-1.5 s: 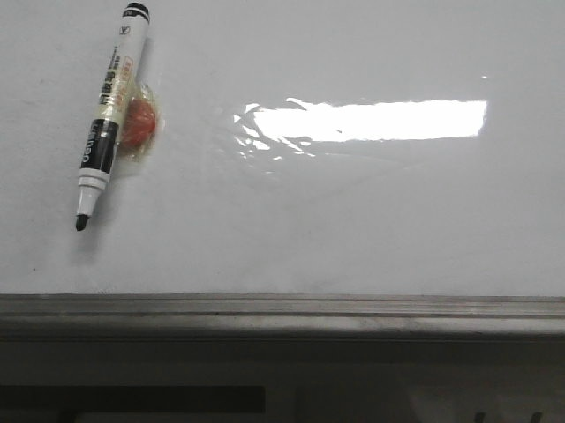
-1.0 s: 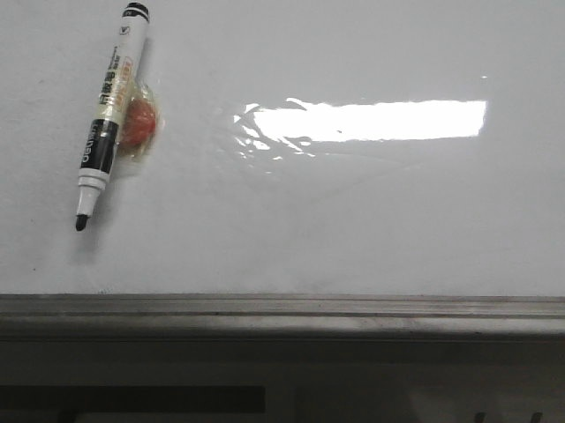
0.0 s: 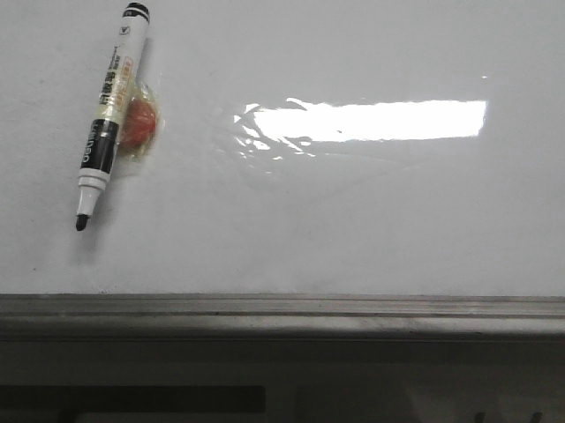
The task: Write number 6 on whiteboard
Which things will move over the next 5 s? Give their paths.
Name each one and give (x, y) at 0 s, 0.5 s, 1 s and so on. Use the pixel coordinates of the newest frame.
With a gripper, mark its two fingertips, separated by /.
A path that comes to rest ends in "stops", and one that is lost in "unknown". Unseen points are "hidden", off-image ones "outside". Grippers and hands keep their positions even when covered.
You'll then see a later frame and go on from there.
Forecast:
whiteboard marker with taped red magnet: (113, 115) (113, 115) (113, 115) (113, 115) (113, 115) (113, 115) (113, 115) (113, 115) (113, 115) (113, 115) (121, 126)
left gripper: outside outside outside outside outside outside outside outside outside (147, 152)/(95, 141) (145, 167)/(104, 155)

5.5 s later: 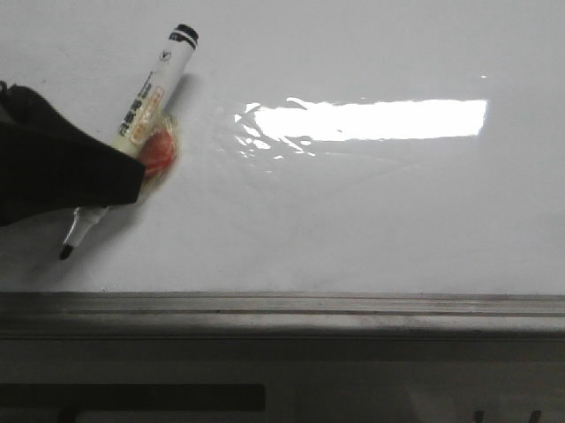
whiteboard marker with taped red magnet: (131, 141) (128, 104) (142, 102) (151, 100) (162, 82) (169, 64) (172, 56) (171, 54) (176, 50) (237, 11) (287, 0)
left gripper: (139, 182)/(109, 169) (131, 161)/(108, 138) (137, 167)/(115, 134) (142, 162)/(122, 120) (156, 144)/(132, 100) (164, 128)/(140, 81) (167, 121)/(143, 72) (168, 120)/(143, 71) (142, 99)/(103, 16) outside outside
right gripper: outside outside (448, 40)/(503, 35) (201, 13)/(269, 7) outside (240, 2)/(293, 0) (227, 16)/(278, 11) (220, 17)/(270, 12) (225, 10)/(264, 7) outside outside

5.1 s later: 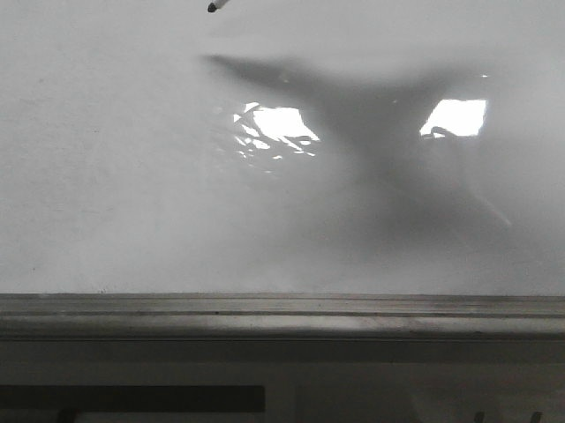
whiteboard marker with taped red magnet: (296, 0) (269, 85) (255, 112) (249, 99) (243, 87) (242, 93) (241, 98) (168, 81) (105, 85) (87, 108) (95, 108)
left gripper: outside outside outside outside (76, 78)/(40, 11) (139, 121)/(106, 69) (202, 165)/(173, 128) (173, 162)/(138, 140) (123, 161)/(85, 158) (107, 174)/(67, 192) (117, 161)/(58, 192)
right gripper: outside (282, 71)/(313, 78) (280, 62)/(311, 67) (276, 45)/(309, 50) (273, 29)/(307, 34) (271, 35)/(305, 39) (268, 42)/(303, 45) (258, 34)/(316, 38) (251, 26)/(321, 32) (249, 24)/(316, 32) (247, 23)/(314, 32)

